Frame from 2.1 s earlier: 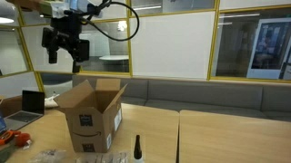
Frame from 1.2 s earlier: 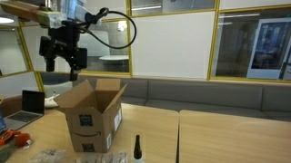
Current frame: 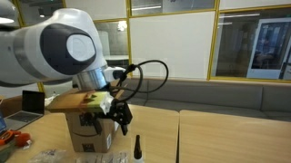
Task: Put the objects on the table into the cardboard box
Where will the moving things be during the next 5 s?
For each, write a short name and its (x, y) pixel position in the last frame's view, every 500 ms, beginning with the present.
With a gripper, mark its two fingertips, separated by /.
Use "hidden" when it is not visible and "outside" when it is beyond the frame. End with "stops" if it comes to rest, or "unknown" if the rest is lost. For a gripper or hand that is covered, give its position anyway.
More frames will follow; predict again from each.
spray bottle with yellow-green label: (138, 161) (138, 161) (138, 161) (138, 161) (138, 161) (138, 161) (138, 161) (137, 161) (141, 154) (142, 129) (135, 107)
gripper: (124, 132)/(101, 132) (147, 147)/(125, 142) (146, 146)/(126, 139) (146, 150)/(126, 144) (142, 155)/(122, 150) (141, 157)/(121, 152) (138, 159)/(126, 157) (141, 158)/(133, 156) (146, 143)/(137, 141) (147, 112)/(139, 111) (144, 83)/(137, 82)

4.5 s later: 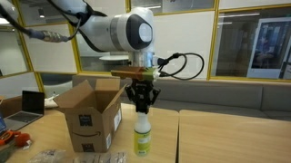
spray bottle with yellow-green label: (142, 130) (135, 108) (128, 87) (116, 76) (105, 81) (94, 86) (90, 101) (88, 111) hidden hidden hidden
open cardboard box: (91, 116) (91, 116) (91, 116) (91, 116) (91, 116) (91, 116) (91, 117) (88, 118) (84, 121) stops
gripper: (147, 114)/(139, 113) (144, 85)/(137, 84) (133, 65)/(127, 65) (118, 62)/(111, 62) (104, 64)/(98, 64) (96, 72)/(90, 71) (95, 88)/(89, 87) (88, 109)/(81, 108) (83, 123)/(73, 121) (90, 119)/(74, 115) (101, 95)/(84, 94)

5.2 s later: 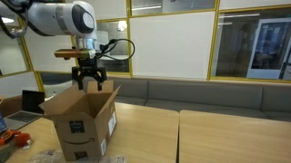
clear plastic air pillows: (101, 161) (101, 161) (101, 161) (101, 161) (101, 161) (101, 161) (101, 161) (101, 161) (106, 160) (113, 157) (115, 156)
gripper: (100, 90)/(82, 90) (90, 105)/(71, 104) (83, 129)/(61, 128) (74, 157)/(51, 155) outside outside outside outside outside outside outside

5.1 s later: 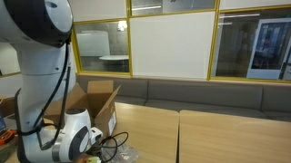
clear plastic air pillows: (115, 155) (115, 155) (115, 155) (115, 156) (115, 157) (115, 159) (119, 156) (128, 146) (130, 122) (131, 95) (126, 76)
gripper: outside outside outside outside outside outside outside (123, 144)/(120, 144) (132, 114)/(129, 114) (130, 90)/(127, 90) (118, 75)/(116, 76)

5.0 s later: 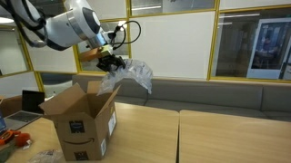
clear plastic air pillows: (126, 76) (104, 79) (83, 83) (71, 93) (74, 107) (74, 114) (74, 117) (77, 116) (79, 116) stops
gripper: (118, 75)/(116, 76) (98, 77)/(95, 77) (77, 79)/(74, 79) (69, 87)/(66, 87) (74, 103)/(72, 103) (75, 112)/(73, 112) (79, 115)/(70, 115) (89, 112)/(73, 112) (97, 99)/(81, 100) (96, 86)/(79, 87) (73, 77)/(54, 79)

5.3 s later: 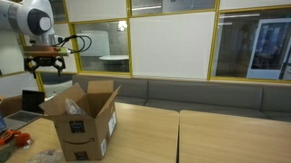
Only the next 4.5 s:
clear plastic air pillows: (80, 115) (80, 115) (80, 115) (80, 115) (80, 115) (81, 115) (85, 115) (89, 114) stops
open cardboard box: (82, 121) (82, 121) (82, 121) (82, 121) (82, 121) (84, 121) (88, 120) (92, 119) stops
gripper: (60, 76)/(38, 78) (39, 86)/(14, 88) (26, 104)/outside (24, 121)/outside (27, 131)/(1, 132) (42, 134)/(19, 138) (53, 132)/(34, 138) (59, 131)/(40, 137) (47, 123)/(27, 127) (21, 119)/outside

